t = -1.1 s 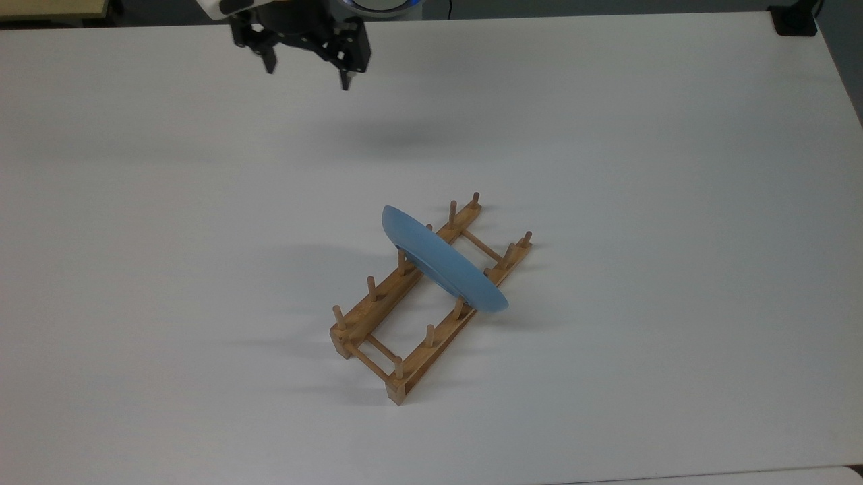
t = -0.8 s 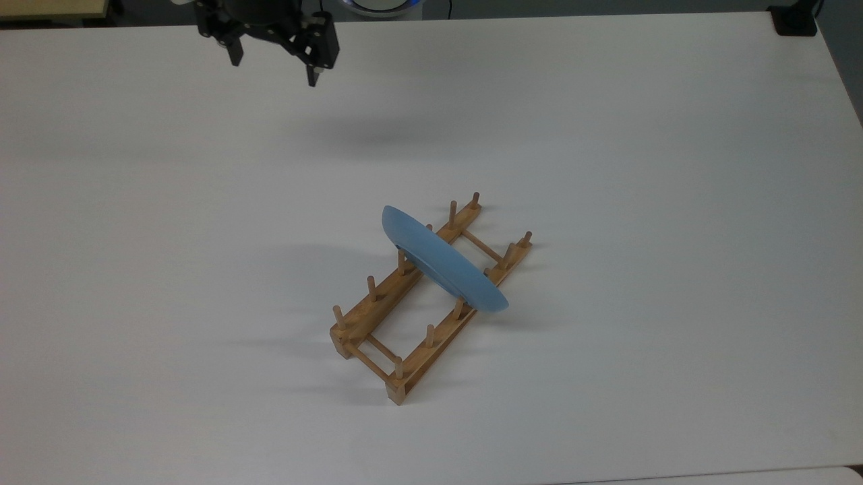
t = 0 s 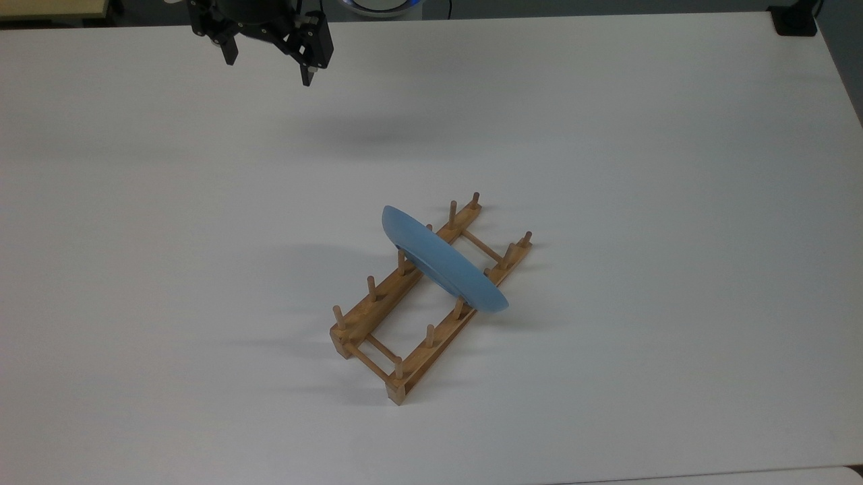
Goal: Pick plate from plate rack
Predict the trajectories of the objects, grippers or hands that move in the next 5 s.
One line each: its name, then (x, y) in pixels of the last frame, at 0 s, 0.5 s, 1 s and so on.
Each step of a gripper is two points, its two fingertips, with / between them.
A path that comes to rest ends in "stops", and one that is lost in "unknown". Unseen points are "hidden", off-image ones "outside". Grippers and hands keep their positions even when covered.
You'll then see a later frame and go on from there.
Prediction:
gripper: (236, 60)/(305, 79) (236, 60)/(305, 79) (236, 60)/(305, 79) (236, 60)/(305, 79) (248, 63)/(318, 80) (292, 96)/(377, 109) (374, 151)/(445, 163) (381, 209)/(425, 215) (375, 226)/(410, 233) (391, 228)/(424, 235) (397, 236)/(409, 239)

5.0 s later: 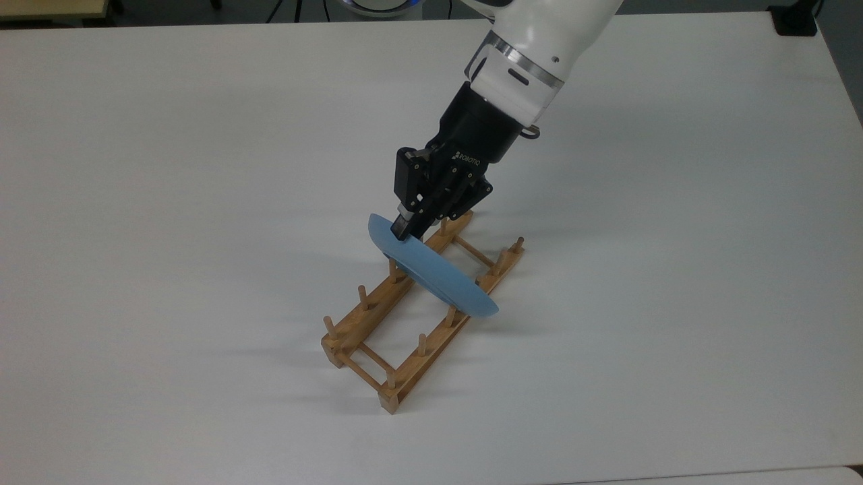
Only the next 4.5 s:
blue plate: (431, 267) (435, 268) (445, 257) (426, 228) (364, 194) (283, 177) (271, 197) stops
gripper: (397, 237)/(409, 239) (399, 242)/(408, 244) (399, 222)/(404, 223) (358, 179)/(364, 181) (287, 135)/(294, 137) (199, 149)/(204, 150) (208, 178)/(216, 179) (173, 170)/(224, 175) (237, 119)/(305, 130) (248, 74)/(320, 86)

